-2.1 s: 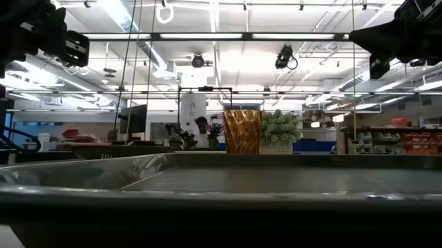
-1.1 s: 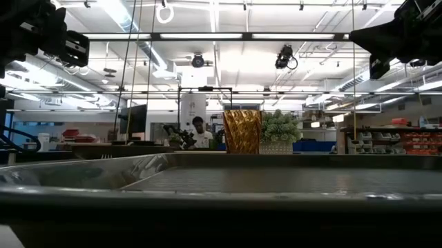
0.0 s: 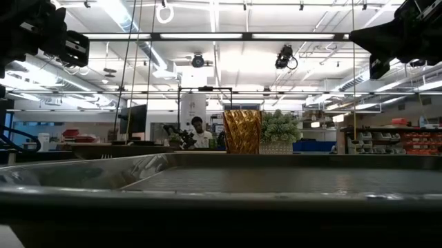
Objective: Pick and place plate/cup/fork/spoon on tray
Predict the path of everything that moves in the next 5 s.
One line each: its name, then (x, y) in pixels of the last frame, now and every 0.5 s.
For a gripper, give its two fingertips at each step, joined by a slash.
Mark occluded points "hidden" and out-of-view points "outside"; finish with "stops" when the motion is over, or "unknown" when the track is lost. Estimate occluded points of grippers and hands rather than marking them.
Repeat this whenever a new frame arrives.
robot's left gripper: (64, 13)/(41, 1) outside outside outside (112, 21)/(105, 11) (135, 57)/(134, 50) (152, 57)/(154, 52) (184, 64)/(188, 60) (222, 75)/(227, 73) (232, 95)/(238, 92) (227, 91)/(236, 84)
robot's right gripper: (350, 38)/(349, 38) (350, 37)/(349, 38) (350, 30)/(350, 30) (351, 25)/(351, 26) (352, 15)/(352, 15) (348, 20)/(348, 21) (347, 22)/(347, 23) (343, 35)/(343, 35) (335, 48)/(335, 49) (329, 56)/(329, 57) (327, 57)/(327, 57)

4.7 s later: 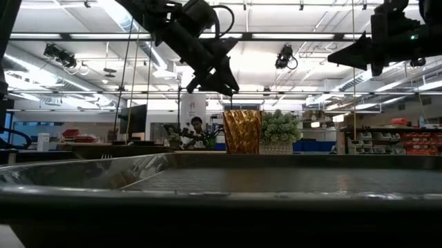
amber textured cup: (242, 133) (242, 133) (242, 133) (242, 133) (242, 133) (241, 133) (242, 132) (261, 113) (293, 95) (348, 99) (354, 109)
robot's left gripper: (233, 94)/(239, 89) (228, 102)/(237, 97) (225, 109)/(234, 105) (225, 110)/(234, 107) (222, 118)/(231, 116) (225, 123)/(234, 121) (228, 122)/(232, 121) (240, 112)/(241, 112) (273, 90)/(274, 89) (330, 95)/(331, 94) (327, 110)/(329, 109)
robot's right gripper: (328, 59)/(328, 59) (327, 56)/(327, 57) (327, 56)/(327, 56) (327, 55)/(327, 56) (327, 55)/(327, 55) (327, 54)/(327, 54) (327, 54)/(327, 55) (328, 59)/(328, 59) (338, 68)/(338, 68) stops

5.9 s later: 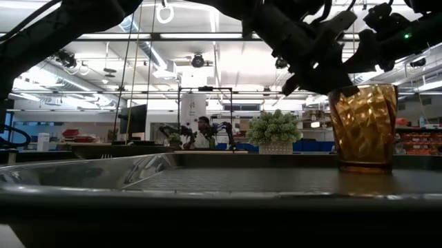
amber textured cup: (364, 128) (369, 127) (380, 128) (391, 128) (402, 128) (410, 129) (417, 129) (425, 130) stops
robot's left gripper: (346, 96)/(355, 90) (330, 63)/(334, 56) (331, 120)/(335, 116) (358, 113)/(365, 109) (364, 109)/(371, 103) (384, 121)/(392, 117) (396, 130)/(406, 127) (378, 130)/(385, 129) (295, 133)/(295, 133) (253, 102)/(253, 102) (210, 90)/(210, 90)
robot's right gripper: (336, 71)/(336, 71) (336, 70)/(336, 70) (335, 69)/(335, 69) (335, 52)/(335, 52) (335, 48)/(335, 48) stops

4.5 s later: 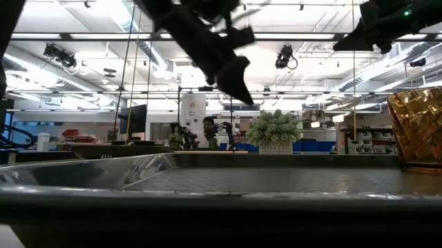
robot's left gripper: (253, 102)/(253, 102) (210, 90)/(210, 90) (180, 89)/(180, 89) (154, 112)/(154, 111) (142, 120)/(145, 118) (130, 124)/(136, 121) (123, 133)/(128, 133) (103, 138)/(108, 138) (96, 135)/(101, 137) (109, 133)/(114, 134) (117, 136)/(124, 135)
robot's right gripper: (334, 47)/(335, 47) (334, 46)/(334, 46) (331, 48)/(332, 48) (325, 47)/(325, 47) (318, 51)/(318, 51) (310, 53)/(310, 53) (308, 55)/(308, 55) (308, 55)/(308, 55) (307, 54)/(307, 54) (307, 53)/(307, 54) (306, 50)/(306, 50)

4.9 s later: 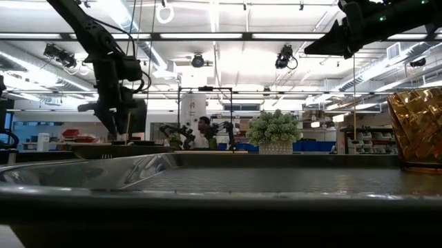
robot's left gripper: (115, 135)/(122, 134) (97, 137)/(102, 137) (90, 133)/(88, 134) (86, 144)/(80, 147) (85, 147)/(80, 150) (100, 137)/(95, 140) (108, 142)/(104, 144) (114, 139)/(106, 144) (106, 143)/(98, 147) (102, 149)/(95, 153) (105, 153)/(104, 153)

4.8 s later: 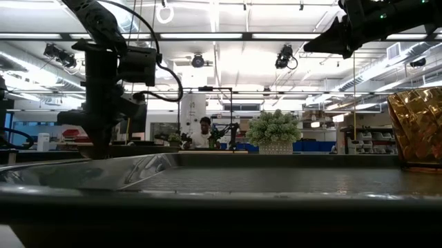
dark round plate: (128, 152) (126, 152) (138, 137) (147, 126) (185, 116) (261, 98) (330, 96) (376, 116) (393, 136) (399, 149) (404, 162)
robot's left gripper: (105, 151)/(102, 152) (105, 153)/(104, 153) (119, 131)/(119, 132) (131, 113)/(130, 114) (163, 95)/(163, 95) (217, 86)/(216, 86) (222, 93)/(220, 93) (245, 119)/(242, 120) (280, 127)/(273, 130) (320, 110)/(295, 123) (302, 123)/(271, 137)

